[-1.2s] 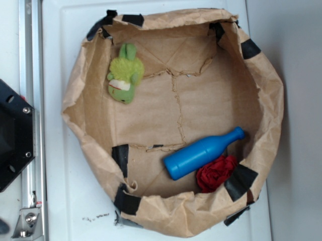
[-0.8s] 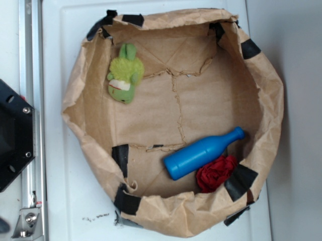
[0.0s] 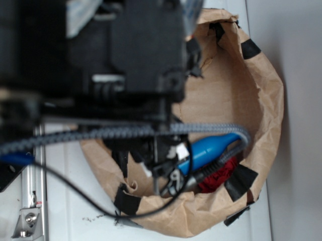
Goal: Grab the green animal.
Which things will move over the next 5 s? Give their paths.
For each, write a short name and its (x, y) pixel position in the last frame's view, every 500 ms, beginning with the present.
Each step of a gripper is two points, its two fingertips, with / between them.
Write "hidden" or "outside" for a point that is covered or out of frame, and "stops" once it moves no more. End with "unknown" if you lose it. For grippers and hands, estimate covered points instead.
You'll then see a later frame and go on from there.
black robot gripper: (153, 151)/(113, 55) (170, 137)/(134, 52) (187, 123)/(155, 49) (150, 121)/(111, 59) (157, 112)/(121, 54) (179, 102)/(147, 45) (173, 100)/(139, 44) (170, 98)/(136, 43) (165, 102)/(134, 49) (140, 112)/(111, 63) (142, 111)/(112, 63)

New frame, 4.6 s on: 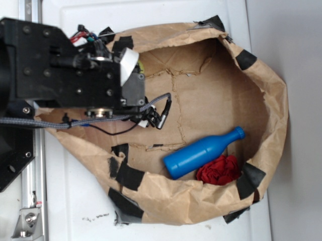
green plush animal: (125, 74) (125, 74) (125, 74) (125, 74) (125, 74) (125, 74) (127, 68) (127, 64) (126, 63) (139, 76) (161, 98)
black robot gripper: (139, 113)/(108, 64) (143, 111)/(112, 63) (146, 106)/(112, 64) (145, 104)/(109, 64) (142, 104)/(106, 64) (142, 104)/(106, 64) (145, 92)/(110, 54) (141, 77)/(115, 51) (137, 73)/(115, 51) (146, 92)/(124, 62) (162, 123)/(142, 80)

